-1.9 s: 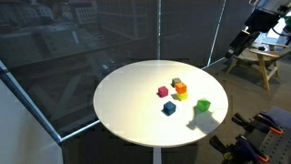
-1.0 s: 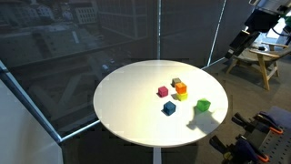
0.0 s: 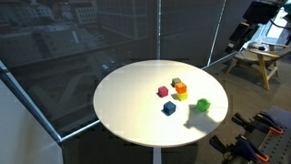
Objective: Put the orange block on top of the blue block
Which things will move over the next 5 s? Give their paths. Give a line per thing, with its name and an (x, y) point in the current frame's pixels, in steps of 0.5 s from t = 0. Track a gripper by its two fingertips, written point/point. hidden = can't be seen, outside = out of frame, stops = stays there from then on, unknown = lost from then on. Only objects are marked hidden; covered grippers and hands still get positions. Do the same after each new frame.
gripper: (236, 52)/(227, 54) (232, 49)/(223, 51) (224, 49)/(215, 51) (217, 54)/(207, 57) (211, 58)/(201, 61) (207, 63)/(198, 66) (205, 67)/(196, 71) (201, 68)/(191, 71) (198, 72)/(187, 75) (194, 75)/(183, 78) (192, 76)/(181, 79)

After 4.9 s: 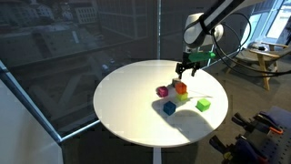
orange block: (181, 88) (181, 88) (181, 88) (181, 88) (181, 88) (181, 88) (181, 88) (182, 88) (182, 87) (181, 83) (181, 79)
gripper: (192, 76)/(181, 79) (192, 76)/(181, 79) (192, 77)/(181, 80) (190, 79)/(179, 82) (187, 80)/(176, 83) (186, 82)/(175, 85) (186, 83)/(175, 87) (185, 86)/(177, 88) (184, 86)/(178, 88) (183, 82)/(177, 84) (184, 77)/(177, 79)

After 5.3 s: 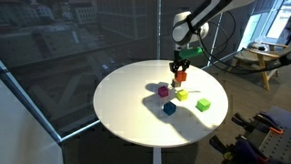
orange block: (181, 76) (178, 78) (175, 80) (173, 81) (173, 82) (172, 82) (170, 83) (168, 86) (169, 89) (170, 92) (171, 95)
gripper: (183, 75)/(177, 77) (180, 76)/(173, 78) (177, 77)/(171, 80) (174, 79)/(169, 83) (174, 79)/(169, 83) (174, 80)/(169, 84) (170, 81)/(166, 84) (169, 83)/(164, 87) (170, 86)/(165, 90) (171, 89)/(166, 94) (171, 92)/(166, 96)

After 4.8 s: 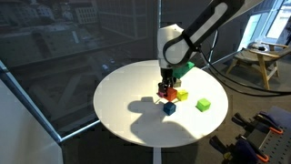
orange block: (170, 94) (171, 97) (172, 100) (173, 102) stops
gripper: (172, 91)/(166, 95) (172, 93)/(167, 98) (173, 96)/(168, 101) (174, 98)/(169, 103) (175, 96)/(168, 103) (176, 95)/(167, 103) (175, 95)/(167, 102) (175, 91)/(166, 98) (176, 86)/(165, 93) (177, 82)/(166, 88) (178, 75)/(166, 81)

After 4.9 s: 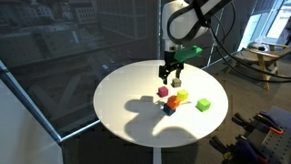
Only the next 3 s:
gripper: (178, 77)/(166, 83) (178, 69)/(166, 75) (182, 63)/(169, 67) (188, 62)/(175, 66) (196, 62)/(182, 67) (200, 61)/(186, 65) (200, 61)/(186, 65)

